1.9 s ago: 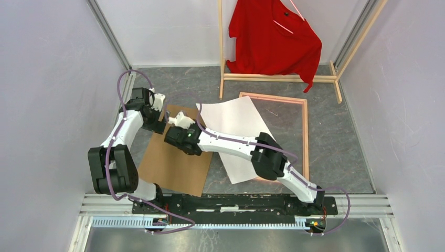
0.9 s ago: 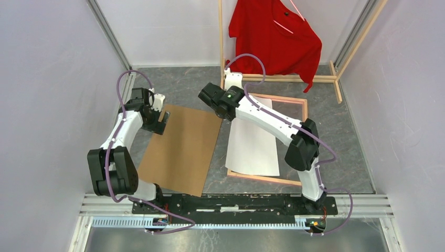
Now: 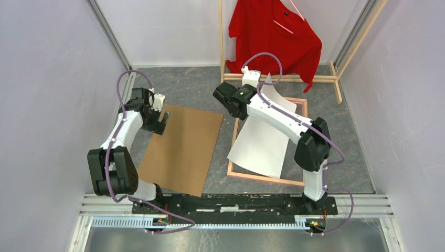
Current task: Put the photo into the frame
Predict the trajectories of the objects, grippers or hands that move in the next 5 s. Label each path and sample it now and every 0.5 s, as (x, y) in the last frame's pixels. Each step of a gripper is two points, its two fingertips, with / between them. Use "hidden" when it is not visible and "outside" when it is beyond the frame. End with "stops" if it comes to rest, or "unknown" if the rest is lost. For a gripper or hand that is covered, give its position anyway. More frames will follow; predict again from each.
white photo sheet: (264, 131) (279, 136) (279, 137) (279, 137) (279, 138) stops
robot's right gripper: (257, 105)/(257, 105) (262, 110)/(262, 110) (263, 111)/(263, 111) (262, 114)/(262, 114) (267, 113)/(267, 113) (263, 113)/(268, 112) (251, 115)/(270, 112) (250, 119)/(268, 116) (249, 121)/(268, 119) stops

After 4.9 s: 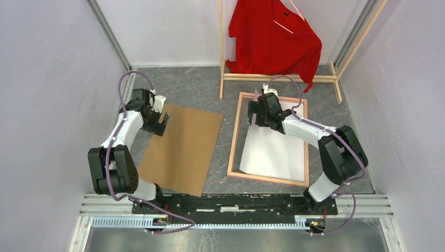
robot's left gripper: (144, 128)/(161, 134) (144, 128)/(161, 134) (144, 129)/(161, 135) (144, 129)/(161, 135) (143, 129)/(161, 136) (126, 125)/(143, 129) (137, 138)/(147, 140) (142, 139)/(146, 140) (143, 140)/(147, 141) (144, 139)/(148, 141) (144, 135)/(147, 136)
robot's right gripper: (249, 120)/(267, 121) (248, 120)/(264, 122) (248, 120)/(264, 123) (246, 118)/(261, 121) (244, 119)/(259, 121) (207, 140)/(223, 138) (202, 154)/(218, 153) (197, 153)/(213, 156) (193, 153)/(208, 156) (194, 150)/(207, 152) (179, 135)/(183, 137)

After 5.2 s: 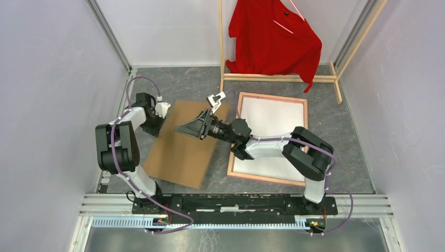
brown backing board: (186, 142) (193, 146) (196, 148) (196, 148) (196, 147) (196, 146) (195, 145) (199, 144) (205, 144) (209, 145) (209, 145)
robot's left gripper: (156, 136)/(159, 137) (161, 140)/(163, 141) (151, 137)/(155, 139) (152, 142)/(156, 143) (156, 142)/(160, 143) (158, 142)/(161, 143) (160, 140)/(163, 142) (163, 138)/(167, 140) (171, 137)/(174, 139) stops
robot's right gripper: (175, 129)/(175, 128) (172, 137)/(185, 135) (204, 161)/(222, 157) (210, 160)/(228, 158) (212, 161)/(231, 160) (208, 154)/(225, 157) (208, 151)/(223, 156) (211, 149)/(226, 155) (222, 149)/(236, 156) (227, 153)/(243, 155) (231, 185)/(247, 185)

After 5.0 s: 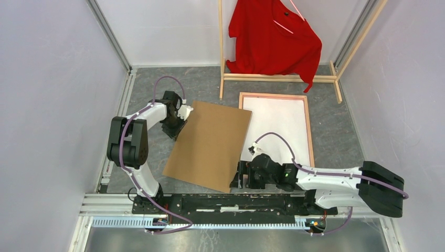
brown backing board: (209, 145) (209, 144) (209, 144) (205, 131) (200, 113) (186, 105) (183, 108) (184, 109) (184, 109) (184, 111) (184, 118)
robot's left gripper: (173, 138)/(177, 140) (174, 138)/(177, 140) (174, 138)/(177, 140) (170, 127)/(180, 135) (150, 107)/(164, 131) (152, 126)/(159, 147) (154, 116)/(159, 132) (155, 117)/(157, 127) (156, 119)/(156, 120) stops
robot's right gripper: (230, 186)/(245, 186) (220, 183)/(232, 186) (221, 178)/(227, 180) (216, 164)/(216, 164) (209, 141)/(209, 141) (201, 128)/(201, 128) (200, 132)/(200, 132) (202, 134)/(202, 134) (203, 133)/(203, 133) (212, 129)/(216, 132) (249, 123)/(261, 100)

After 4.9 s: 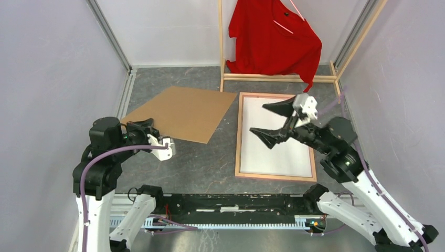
brown backing board: (183, 113) (186, 126) (186, 129) (188, 128) (189, 122) (197, 102) (223, 95) (255, 101) (274, 116) (277, 120) (281, 118)
robot's left gripper: (154, 119)/(154, 119) (157, 128)/(157, 128) (159, 129)/(159, 129) (159, 129)/(159, 129) (158, 106)/(160, 127) (153, 83)/(166, 108) (152, 71)/(170, 94) (162, 90)/(176, 110) (170, 102)/(181, 119) (173, 108)/(183, 125) (173, 109)/(183, 126)
robot's right gripper: (249, 126)/(260, 105) (239, 136)/(243, 111) (223, 146)/(223, 127) (218, 135)/(219, 126) (217, 129)/(217, 129) (216, 112)/(216, 112) (243, 71)/(243, 71) (285, 86)/(285, 86) (298, 103)/(298, 103) (300, 106)/(300, 106) (305, 103)/(305, 103)

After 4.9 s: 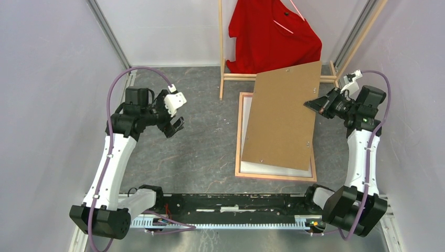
white photo sheet: (275, 136) (275, 136) (275, 136) (274, 137) (274, 137) (270, 141) (260, 149) (248, 153) (243, 155) stops
brown backing board: (282, 117) (277, 122) (279, 121) (280, 121) (280, 122) (277, 127) (265, 138) (252, 145) (245, 145) (244, 142) (244, 140)
wooden picture frame: (275, 136) (275, 136) (275, 136) (274, 137) (274, 137) (270, 141) (260, 149) (248, 153) (243, 155) stops
robot's left gripper: (173, 109)/(183, 126) (174, 110)/(183, 127) (174, 113)/(183, 130) (173, 114)/(183, 131) (173, 114)/(183, 131) (173, 115)/(183, 132) (174, 116)/(183, 132) (174, 118)/(183, 134) (175, 132)/(182, 143) (182, 132)/(189, 142) (185, 131)/(191, 141)
robot's right gripper: (305, 103)/(305, 103) (302, 108)/(302, 108) (303, 108)/(303, 108) (305, 106)/(305, 106) (305, 106)/(305, 106) (303, 111)/(303, 111) (290, 124)/(290, 124) (274, 129)/(274, 129) (263, 126)/(263, 126) (260, 120)/(260, 120) (261, 120)/(261, 120)

